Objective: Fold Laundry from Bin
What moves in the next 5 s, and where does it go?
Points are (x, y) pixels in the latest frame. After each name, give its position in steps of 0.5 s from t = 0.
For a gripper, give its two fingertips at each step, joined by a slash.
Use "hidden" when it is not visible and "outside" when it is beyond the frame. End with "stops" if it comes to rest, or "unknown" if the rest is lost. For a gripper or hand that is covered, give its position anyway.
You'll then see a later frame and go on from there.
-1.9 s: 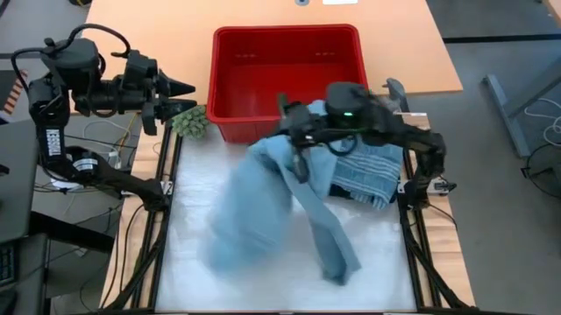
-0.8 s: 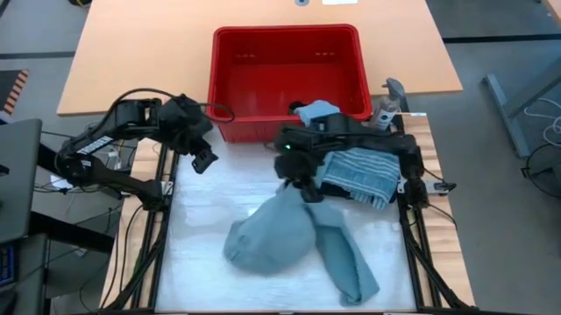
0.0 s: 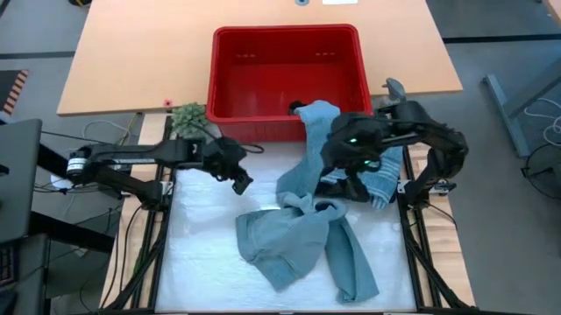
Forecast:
light blue jeans: (309, 221) (309, 221) (309, 221) (305, 219) (291, 212) (281, 212) (282, 219) stops
robot's left gripper: (247, 173)/(254, 181) (249, 193)/(254, 202) (258, 210)/(260, 221) (249, 222)/(249, 222) (215, 187)/(216, 188) (197, 209)/(197, 209) (194, 243)/(195, 244) (187, 253)/(187, 254) stops
robot's right gripper: (327, 195)/(322, 178) (330, 197)/(326, 179) (327, 201)/(324, 184) (321, 186)/(322, 169) (309, 148)/(314, 131) (271, 155)/(270, 140) (267, 183)/(262, 171) (277, 187)/(272, 176) (274, 173)/(269, 161) (288, 173)/(283, 163) (298, 177)/(298, 177)

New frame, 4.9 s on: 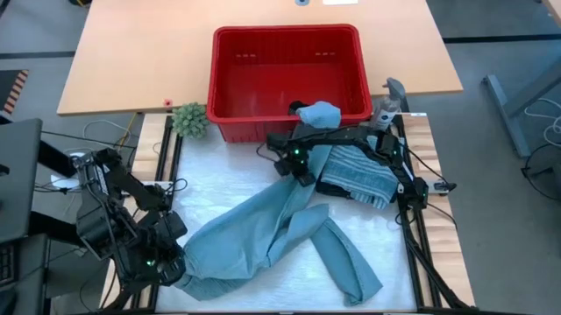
light blue jeans: (279, 225) (278, 213) (278, 201) (277, 189) (276, 184) (270, 208) (264, 230) (263, 236) stops
robot's left gripper: (183, 254)/(184, 255) (201, 224)/(201, 224) (157, 79)/(158, 80) (193, 119)/(193, 120) (200, 190)/(201, 191) (185, 236)/(185, 237) (187, 271)/(186, 274) (183, 282)/(179, 297) (201, 243)/(201, 257) (224, 236)/(227, 249) (226, 236)/(230, 246)
robot's right gripper: (298, 177)/(297, 177) (301, 140)/(301, 139) (362, 52)/(363, 51) (364, 88)/(365, 87) (341, 186)/(341, 185) (355, 248)/(355, 247) (351, 284)/(350, 280) (349, 305)/(349, 286) (311, 212)/(315, 194) (284, 210)/(280, 196) (283, 200)/(278, 187)

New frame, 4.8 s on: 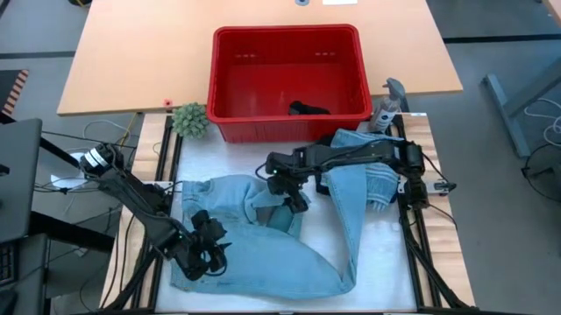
robot's left gripper: (228, 234)/(232, 245) (224, 236)/(229, 245) (225, 239)/(229, 248) (226, 233)/(230, 241) (224, 229)/(229, 236) (225, 232)/(229, 239) (224, 230)/(228, 237) (224, 226)/(229, 233) stops
robot's right gripper: (283, 207)/(278, 193) (262, 192)/(257, 178) (270, 210)/(265, 200) (276, 192)/(275, 191) (278, 205)/(277, 203) (305, 262)/(303, 258) (363, 258)/(360, 253) (312, 220)/(314, 213) (300, 220)/(303, 213) (295, 212)/(300, 204) (297, 217)/(302, 208)

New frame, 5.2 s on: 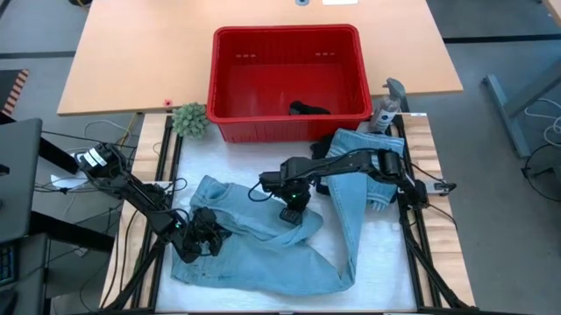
light blue jeans: (266, 238) (267, 231) (270, 227) stops
robot's right gripper: (301, 211)/(301, 210) (295, 178)/(295, 177) (319, 187)/(320, 187) (331, 215)/(344, 206) (283, 187)/(294, 174) (284, 188)/(291, 173) (284, 170)/(284, 169) (337, 160)/(338, 159) (376, 203)/(380, 199) (350, 203)/(355, 190) (320, 222)/(318, 209)

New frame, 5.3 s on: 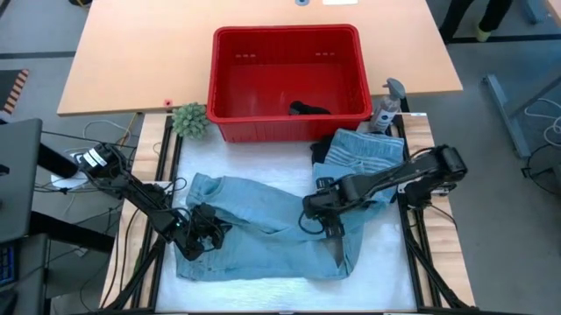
light blue jeans: (274, 227) (274, 227) (274, 227) (275, 226) (276, 221) (286, 227) (294, 235) stops
robot's right gripper: (323, 220)/(320, 207) (324, 210)/(323, 197) (330, 204)/(329, 193) (331, 192)/(331, 191) (332, 153)/(333, 152) (380, 232)/(380, 230) (407, 268)/(407, 267) (411, 267)/(414, 263) (408, 261)/(410, 255) (381, 227)/(383, 220) (355, 206)/(359, 195)

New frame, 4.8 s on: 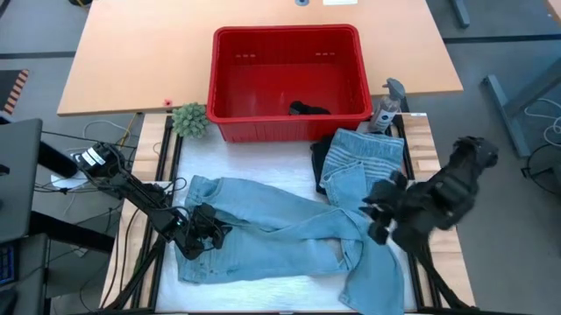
robot's right gripper: (360, 207)/(364, 199) (346, 211)/(350, 198) (348, 205)/(351, 193) (345, 214)/(348, 203) (340, 204)/(341, 193) (340, 195)/(342, 184) (338, 192)/(340, 181) (329, 204)/(330, 192) (331, 227)/(329, 216) (330, 219)/(329, 209) (340, 219)/(340, 218)

